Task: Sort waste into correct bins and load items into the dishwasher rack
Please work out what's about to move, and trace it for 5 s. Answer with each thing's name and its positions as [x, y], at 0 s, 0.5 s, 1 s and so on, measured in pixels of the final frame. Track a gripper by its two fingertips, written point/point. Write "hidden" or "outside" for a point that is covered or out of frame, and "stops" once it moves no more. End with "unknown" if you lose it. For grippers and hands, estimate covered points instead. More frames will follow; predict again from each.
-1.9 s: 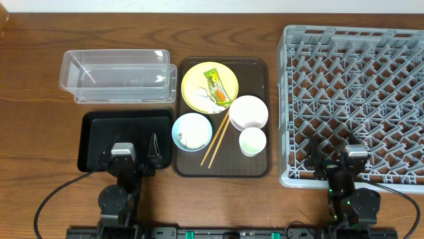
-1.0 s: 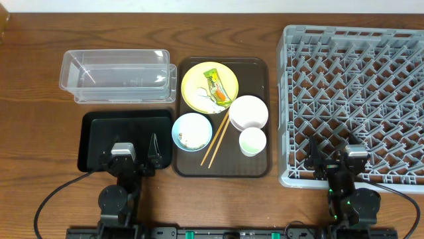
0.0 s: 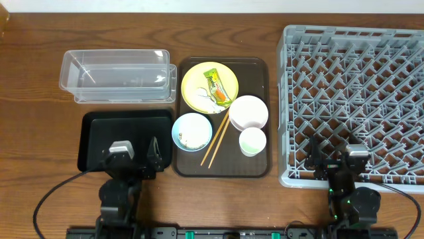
light blue bowl: [192, 132] [192, 132] [192, 132] [192, 132] [192, 132] [192, 132] [191, 129] [189, 127] [157, 125] [158, 130] [147, 128]
pile of rice: [193, 135] [193, 135] [193, 135] [193, 135] [193, 135] [193, 135] hidden hidden [156, 129] [148, 137] [144, 147]
robot's left gripper: [123, 143]/[154, 139] [122, 134]/[155, 127] [133, 130]/[165, 122] [165, 110]/[192, 108] [195, 120]/[220, 123] [205, 130]/[218, 133] [209, 131]/[213, 132] [207, 129]/[208, 129] [173, 119]/[174, 119] [159, 119]/[160, 119] [141, 114]/[140, 114]
robot's right gripper: [312, 136]/[348, 136] [318, 127]/[354, 129] [314, 122]/[349, 126] stops

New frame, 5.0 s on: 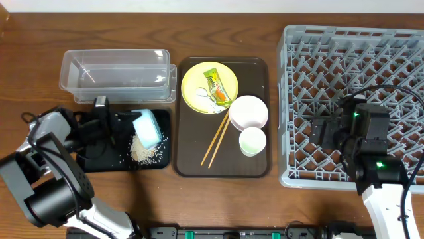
light blue bowl: [147, 128] [142, 125] [140, 123] [156, 124] [175, 127] [190, 131] [193, 137] stops
crumpled white napkin: [208, 100] [208, 100] [208, 100] [208, 100] [208, 100] [208, 100] [208, 100] [208, 100] [208, 100] [205, 99] [184, 83]
robot's left gripper: [141, 114]/[140, 114] [131, 109]/[131, 109] [130, 108]/[130, 107] [150, 112]/[150, 111] [198, 126]/[199, 126] [204, 132]/[207, 132] [198, 98]/[218, 99] [196, 89]/[214, 86] [199, 102]/[211, 98] [204, 100]/[205, 100] [171, 67]/[171, 67]

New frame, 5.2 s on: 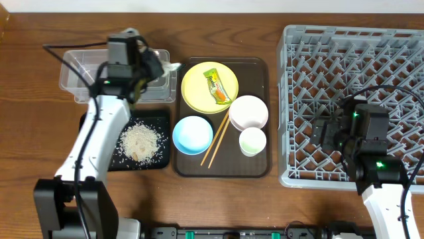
crumpled white napkin: [165, 67] hidden [140, 86] stops
green and orange snack wrapper: [217, 87] [217, 87] [217, 87] [217, 87] [218, 87] [218, 87] [205, 73] [162, 71] [142, 73] stops
robot's left gripper: [149, 63]/[150, 62] [149, 69]/[159, 63] [201, 86]/[215, 84] [203, 96]/[218, 93] [208, 93]/[219, 91] [214, 93]/[215, 93] [202, 85]/[203, 85] [148, 66]/[149, 65] [130, 75]/[139, 67] [191, 101]/[207, 99] [231, 128]/[249, 133]

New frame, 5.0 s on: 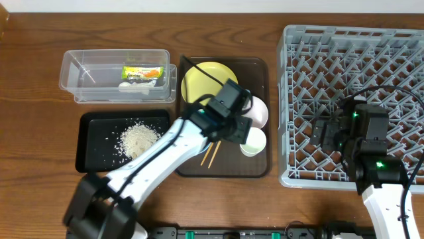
white cup: [252, 141] [244, 136] [229, 89] [248, 84] [260, 95] [264, 99] [262, 100] [290, 100] [311, 107] [331, 115] [352, 124]
robot's left gripper: [230, 126]/[248, 131] [237, 141]/[237, 141] [213, 81]/[214, 80] [246, 92]/[247, 92] [258, 103]/[258, 103] [258, 105]/[259, 104] [255, 103]/[259, 100] [201, 92]/[208, 88] [173, 90]/[182, 87] stops
robot's right gripper: [314, 122]/[349, 126] [314, 122]/[349, 126] [301, 108]/[329, 106] [259, 121]/[274, 102] [257, 115]/[269, 90] [259, 114]/[265, 94] [260, 114]/[266, 97] [286, 109]/[301, 103] [345, 106]/[367, 109] [355, 120]/[376, 127] [346, 124]/[366, 131]

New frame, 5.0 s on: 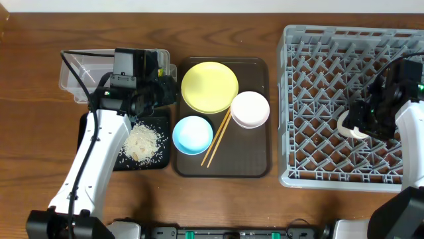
white cup: [353, 124] [353, 123] [352, 123] [344, 121] [340, 127] [343, 128] [343, 128] [343, 128] hidden hidden hidden
pale pink bowl: [250, 110] [250, 110] [250, 110] [250, 110] [250, 110] [250, 110] [250, 110] [250, 110] [246, 116] [279, 82] [311, 47]
robot's left gripper: [170, 91]/[180, 88] [170, 92]/[180, 89] [170, 92]/[180, 89] [170, 92]/[180, 89] [168, 93]/[181, 90] [161, 107]/[175, 103] [141, 122]/[156, 117] [140, 121]/[156, 115] stops
robot's right gripper: [346, 124]/[366, 131] [346, 122]/[365, 129] [344, 122]/[364, 129] [337, 121]/[356, 127] [334, 120]/[361, 128] [323, 96]/[343, 99] [255, 88]/[271, 75] [249, 103]/[262, 90] [257, 105]/[257, 105] [270, 82]/[270, 82] [339, 21]/[339, 21]

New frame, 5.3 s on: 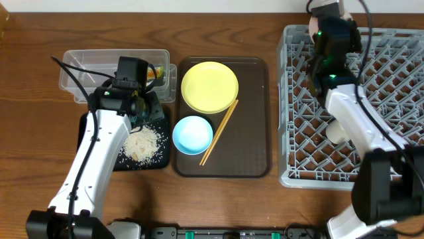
light blue bowl: [193, 135] [193, 135] [193, 135] [193, 135] [193, 135] [195, 136] [230, 114] [308, 57] [364, 29] [373, 41] [367, 45]
pale pink bowl: [330, 27] [320, 39] [312, 49] [299, 65] stops
robot's left gripper: [140, 117]/[156, 111] [140, 117]/[156, 111] [140, 117]/[156, 111] [134, 123]/[153, 116] [105, 134]/[123, 121] [105, 135]/[123, 121] [105, 135]/[123, 121] [105, 135]/[123, 121] [105, 135]/[123, 121] [107, 132]/[125, 118] [108, 132]/[126, 118]
robot's right gripper: [349, 22]/[349, 22] [332, 34]/[332, 34] [319, 58]/[325, 57] [282, 66]/[303, 59] [217, 118]/[230, 110] [210, 134]/[217, 131] [226, 109]/[226, 109] [325, 46]/[325, 46] [390, 27]/[390, 27] [387, 38]/[387, 38] [368, 43]/[368, 43]

